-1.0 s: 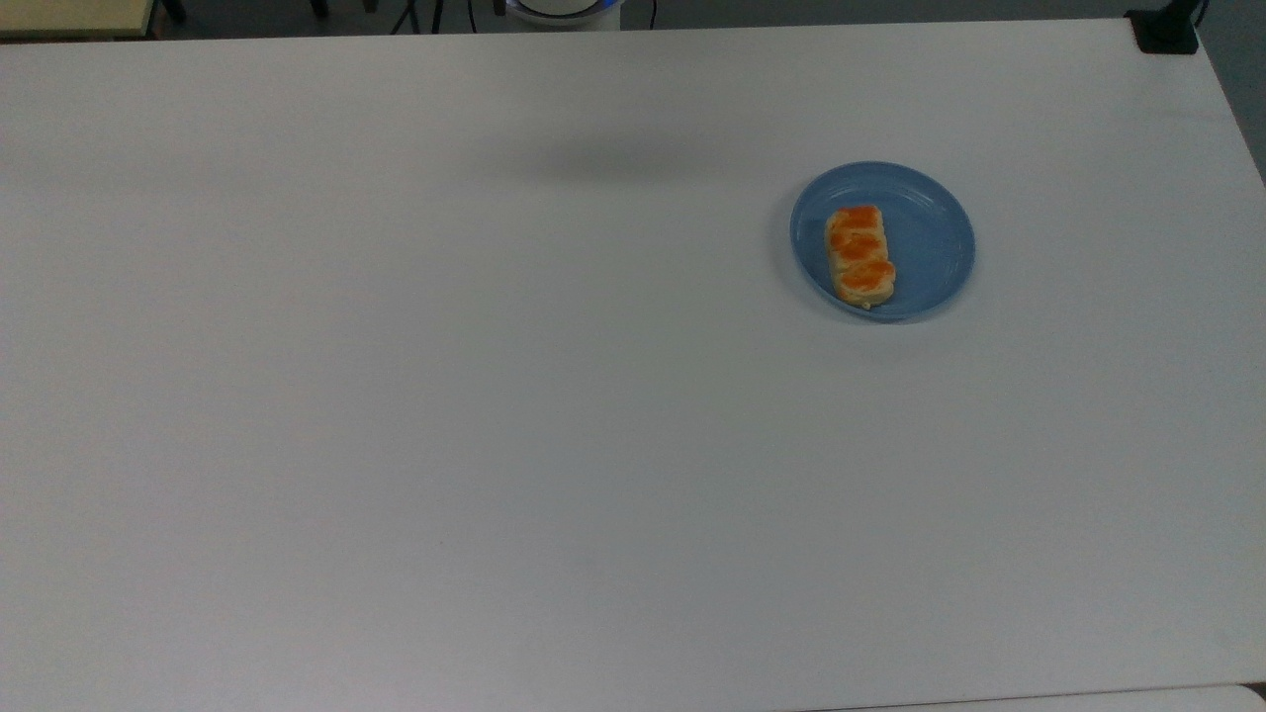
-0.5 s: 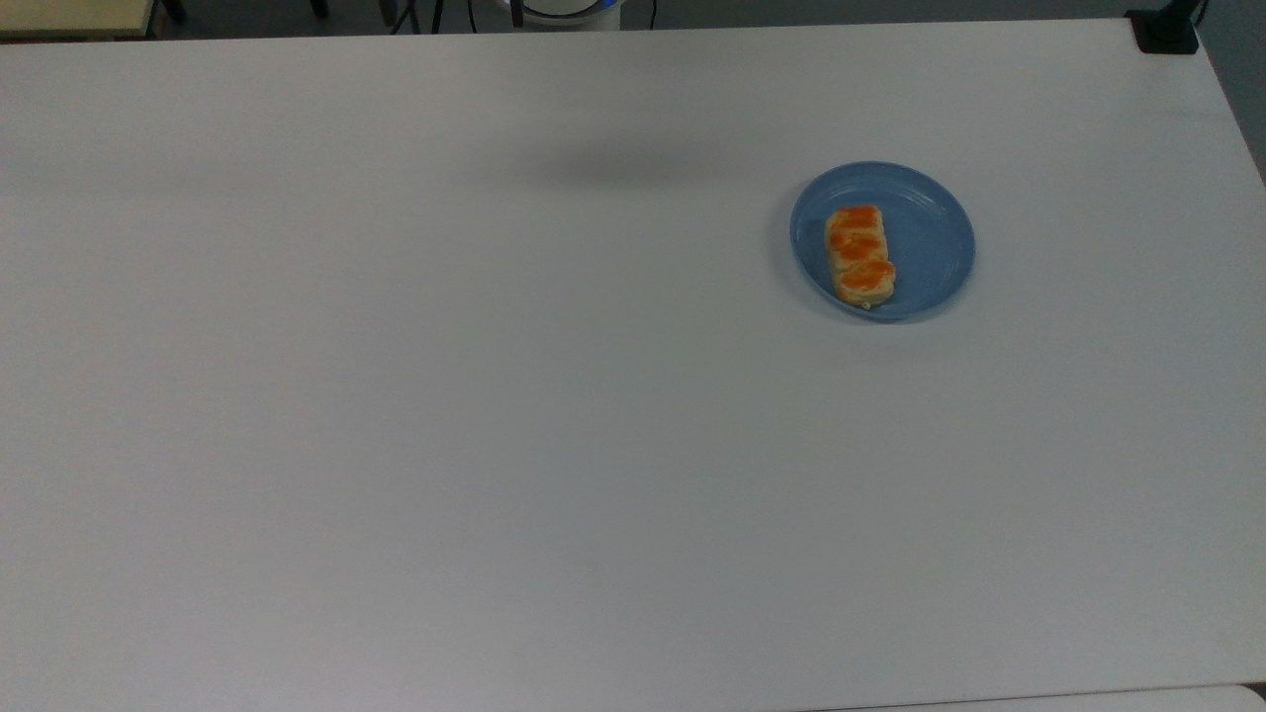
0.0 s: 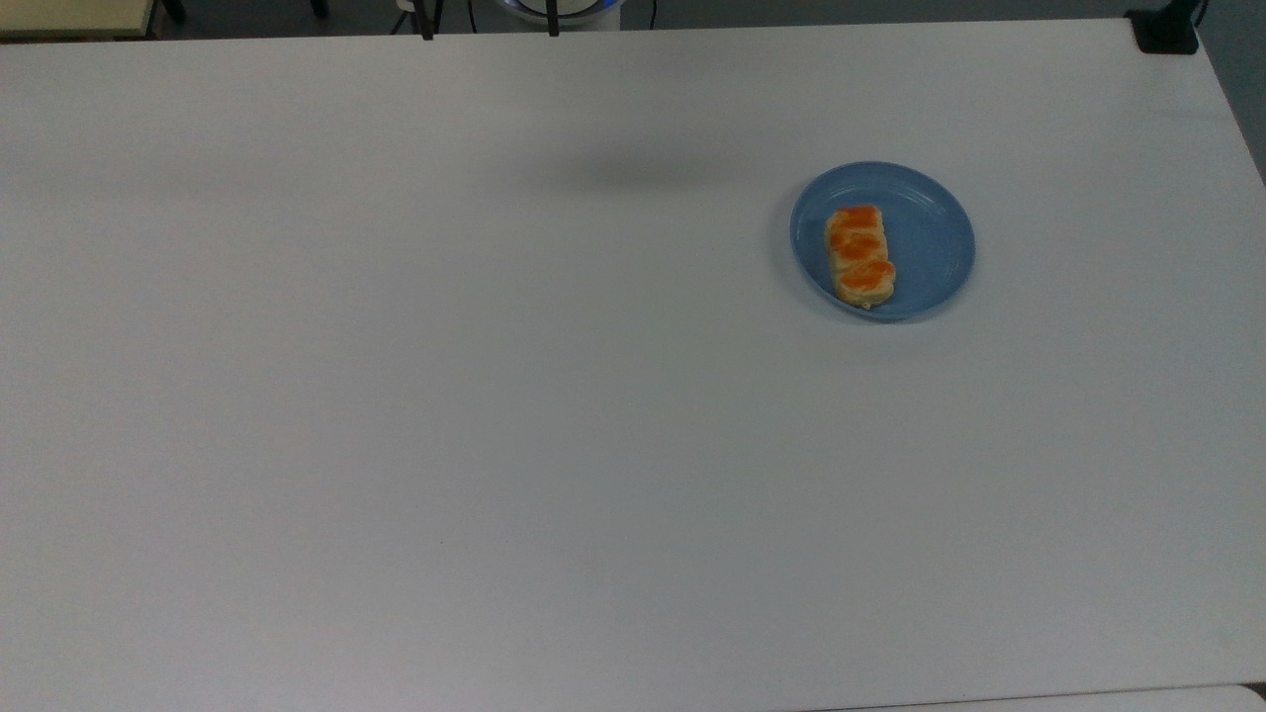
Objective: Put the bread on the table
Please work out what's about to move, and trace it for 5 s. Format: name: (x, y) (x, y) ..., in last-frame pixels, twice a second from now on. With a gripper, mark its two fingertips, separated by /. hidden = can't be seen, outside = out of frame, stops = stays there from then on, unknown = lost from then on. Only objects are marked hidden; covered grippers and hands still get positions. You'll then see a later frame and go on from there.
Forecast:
toasted bread piece: (861, 255) (861, 255) (861, 255) (861, 255) (863, 256) (870, 257) (834, 277) (709, 333) (613, 399) (588, 419) (588, 419)
gripper: (442, 31)/(555, 29) (599, 77)/(703, 72) (764, 145)/(857, 143) (818, 214)/(902, 215) (830, 248)/(901, 253) (860, 253)/(890, 254) (840, 260)/(870, 262) (682, 327)/(714, 327) (592, 387)/(622, 387) (557, 407)/(611, 406) (500, 284)/(600, 296)

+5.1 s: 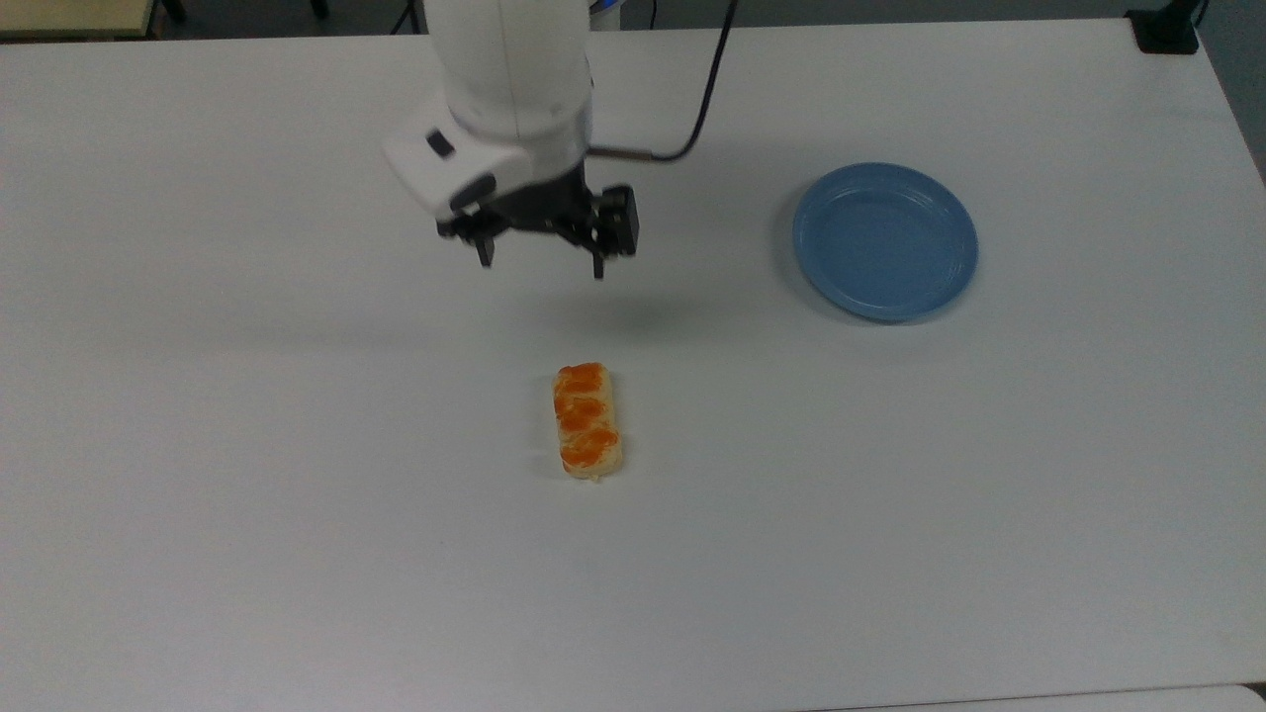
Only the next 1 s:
gripper: (493, 258)/(595, 270) (441, 17)/(555, 35) (426, 17)/(539, 29)

